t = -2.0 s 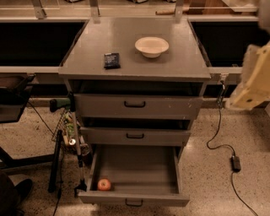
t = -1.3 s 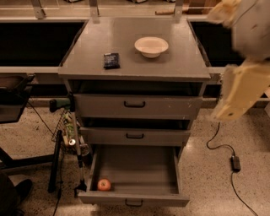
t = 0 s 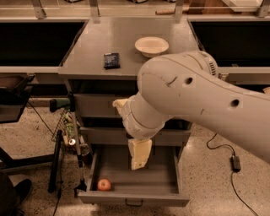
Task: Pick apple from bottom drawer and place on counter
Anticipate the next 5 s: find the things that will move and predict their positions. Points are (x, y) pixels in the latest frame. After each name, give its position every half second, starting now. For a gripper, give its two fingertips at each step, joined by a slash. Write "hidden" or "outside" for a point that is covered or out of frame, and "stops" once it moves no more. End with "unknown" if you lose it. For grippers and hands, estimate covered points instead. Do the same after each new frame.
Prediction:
robot gripper with yellow fingers: (113, 103)/(135, 168) (105, 113)/(131, 171) (91, 136)/(124, 180) (78, 159)/(116, 189) (74, 168)/(114, 192) (76, 169)/(114, 193) (76, 167)/(113, 190) (76, 166)/(111, 185) (76, 167)/(110, 183) (80, 166)/(110, 184) (81, 166)/(111, 184)

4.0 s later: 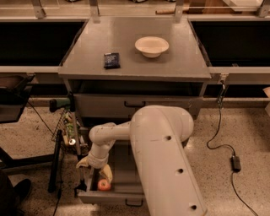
robot gripper with yellow fingers: (76, 167)/(110, 183) (80, 166)/(110, 184) (81, 166)/(111, 184) (82, 167)/(111, 185) (87, 171)/(115, 189) (92, 174)/(120, 192) (95, 173)/(123, 191) (97, 171)/(124, 190) (97, 172)/(123, 191) (96, 175)/(121, 192) (95, 178)/(119, 193)

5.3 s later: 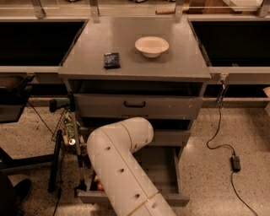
red apple: (103, 185) (103, 185) hidden hidden hidden (124, 184) (137, 180) (151, 179) (163, 177) (172, 176) (175, 176)
robot gripper with yellow fingers: (94, 181)/(118, 193) (96, 182)/(114, 191) (97, 182)/(110, 189) (99, 182)/(112, 189) (107, 182)/(120, 188) (116, 180)/(131, 186) (129, 174)/(145, 183) (143, 171)/(159, 183) (155, 169)/(172, 182) (164, 167)/(181, 182) (167, 167)/(184, 183)

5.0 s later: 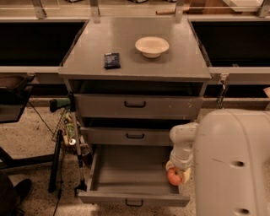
red apple: (175, 176) (204, 177) (222, 161) (235, 138) (248, 114) (246, 112) (242, 106) (222, 81) (201, 60) (202, 54) (203, 50)
robot gripper with yellow fingers: (167, 167)/(184, 183) (195, 167)/(213, 186) (212, 150)/(232, 173) (224, 125)/(245, 152) (237, 100)/(258, 130) (235, 99)/(255, 129) (232, 92)/(251, 123) (213, 65)/(226, 98) (193, 45)/(205, 77) (197, 40)/(204, 69) (201, 37)/(203, 64)

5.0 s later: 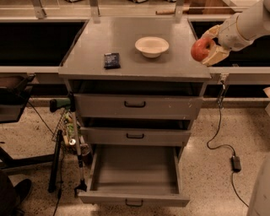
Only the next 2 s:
red apple: (203, 50) (199, 47) (192, 49) (190, 52) (200, 52)
robot gripper with yellow fingers: (201, 37)/(203, 64) (198, 35)/(197, 62) (191, 37)/(190, 63) (187, 36)/(186, 68) (187, 28)/(185, 76)

